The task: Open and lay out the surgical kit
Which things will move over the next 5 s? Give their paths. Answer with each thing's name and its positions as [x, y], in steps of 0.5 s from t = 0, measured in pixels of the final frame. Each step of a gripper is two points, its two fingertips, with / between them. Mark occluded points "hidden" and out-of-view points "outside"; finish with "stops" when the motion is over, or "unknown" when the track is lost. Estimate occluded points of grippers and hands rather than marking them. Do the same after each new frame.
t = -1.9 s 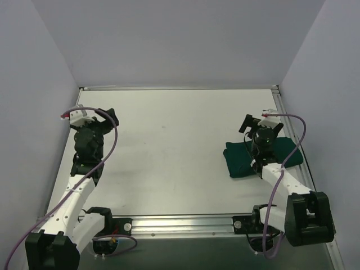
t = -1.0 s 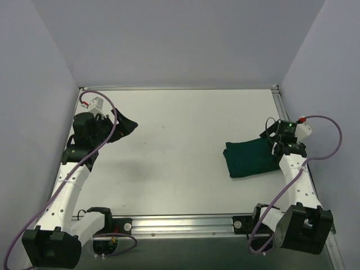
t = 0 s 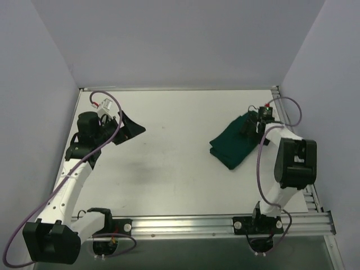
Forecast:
dark green surgical cloth: [239, 139] [204, 130] [185, 131] [186, 133] [190, 132] [201, 132] [207, 135] [207, 135] [207, 135] [207, 135] [203, 132]
robot's left gripper: [133, 134]/[145, 128] [134, 136]/[145, 131] [155, 146]/[167, 140] [167, 154]/[176, 149] [188, 137]/[188, 137] [218, 136]/[222, 137] [212, 136]/[227, 142] [163, 109]/[178, 107] [170, 118]/[184, 116] [173, 117]/[182, 116] [176, 116]/[176, 116]
robot's right gripper: [243, 133]/[258, 141] [202, 121]/[216, 121] [184, 126]/[200, 124] [211, 116]/[229, 117] [219, 121]/[237, 124] [253, 115]/[270, 125] [248, 116]/[265, 125] [230, 128]/[246, 135] [227, 125]/[241, 132] [219, 120]/[232, 126] [215, 116]/[226, 121]

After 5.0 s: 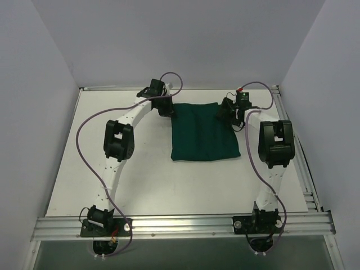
dark green surgical cloth: [204, 132] [196, 124] [196, 124] [196, 126] [198, 137] [199, 154] stops
robot's left gripper: [176, 116]/[176, 116] [169, 107]/[169, 107] [172, 99]/[172, 99] [186, 116]/[186, 116] [181, 169]/[181, 169] [171, 181]/[181, 182] [178, 156]/[187, 158] [178, 153]/[187, 154] [180, 147]/[188, 148] [186, 144]/[197, 142] [194, 138]/[205, 135]
robot's right gripper: [216, 117]/[226, 122] [210, 108]/[222, 114] [217, 111]/[231, 117] [226, 103]/[241, 110] [231, 112]/[246, 120] [232, 122]/[247, 130] [216, 140]/[230, 144] [216, 149]/[222, 151] [214, 152]/[214, 152] [202, 147]/[202, 147] [202, 153]/[202, 153]

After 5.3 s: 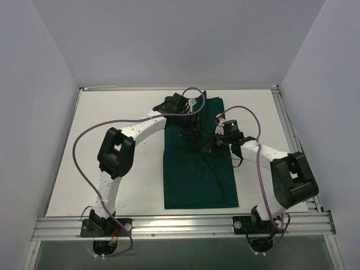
dark green surgical cloth: [199, 154] [199, 154] [198, 153] [186, 152] [166, 155] [157, 157] [157, 157] [158, 156] [160, 153] [165, 151] [166, 151]
robot's left gripper: [195, 138]/[206, 135] [196, 140]/[205, 138] [198, 138]/[198, 138] [149, 124]/[149, 124] [96, 142]/[100, 140] [90, 143]/[107, 134] [116, 127]/[116, 127] [127, 127]/[127, 127] [134, 121]/[134, 121] [141, 120]/[141, 120] [134, 118]/[141, 114]
robot's right gripper: [202, 152]/[202, 152] [201, 152]/[201, 152] [200, 150]/[209, 150] [209, 136]/[217, 137] [206, 142]/[214, 143] [205, 141]/[210, 142] [198, 126]/[198, 126] [202, 127]/[202, 127] [211, 121]/[211, 121] [215, 118]/[215, 118] [218, 119]/[218, 119]

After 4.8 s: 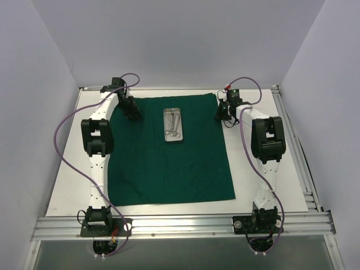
robot's left gripper: [138, 120]/[142, 118] [125, 103]/[138, 95] [123, 112]/[136, 103] [119, 123]/[131, 116] [121, 135]/[133, 129] [122, 139]/[134, 133] [123, 139]/[134, 134] [146, 130]/[156, 126] [159, 119]/[166, 118] [163, 124]/[171, 123] [165, 128]/[169, 128]
robot's right gripper: [216, 118]/[216, 118] [222, 118]/[223, 118] [212, 109]/[229, 111] [195, 114]/[210, 113] [187, 125]/[195, 124] [181, 126]/[189, 125] [179, 127]/[186, 126] [182, 124]/[197, 122] [205, 120]/[220, 122] [207, 125]/[223, 126] [208, 126]/[224, 127]

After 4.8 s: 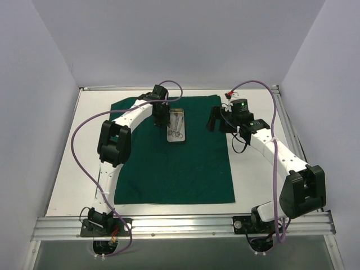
metal tray of surgical instruments: [175, 125] [175, 125] [173, 125] [153, 122] [135, 122] [126, 125] [123, 128] stops
robot's left gripper: [164, 127]/[170, 127] [167, 126]/[168, 126] [166, 126]/[166, 126] [154, 127]/[154, 127] [125, 123]/[125, 123] [116, 124]/[116, 124] [115, 130]/[118, 130] [105, 120]/[113, 120] [120, 123]/[122, 122] [121, 134]/[122, 134] [118, 137]/[121, 137]
robot's right gripper: [207, 126]/[224, 127] [208, 128]/[225, 128] [208, 128]/[225, 128] [208, 128]/[224, 128] [205, 129]/[222, 129] [202, 132]/[218, 132] stops

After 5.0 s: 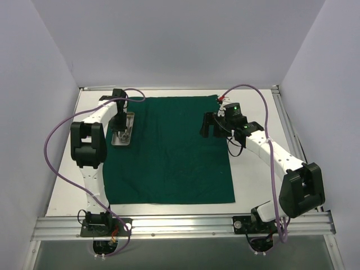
robot's left gripper: [118, 137]/[121, 137] [116, 134]/[120, 134] [116, 135]/[120, 135] [117, 137]/[123, 137] [121, 137]/[121, 137] [117, 127]/[117, 127] [117, 125]/[120, 125] [124, 133]/[129, 133] [124, 135]/[129, 135] stops
robot's right gripper: [200, 133]/[216, 132] [201, 133]/[216, 133] [201, 133]/[216, 133] [201, 133]/[216, 133] [201, 134]/[216, 133] [199, 134]/[215, 133] [190, 133]/[206, 132] [189, 133]/[205, 132] [189, 133]/[205, 132] stops

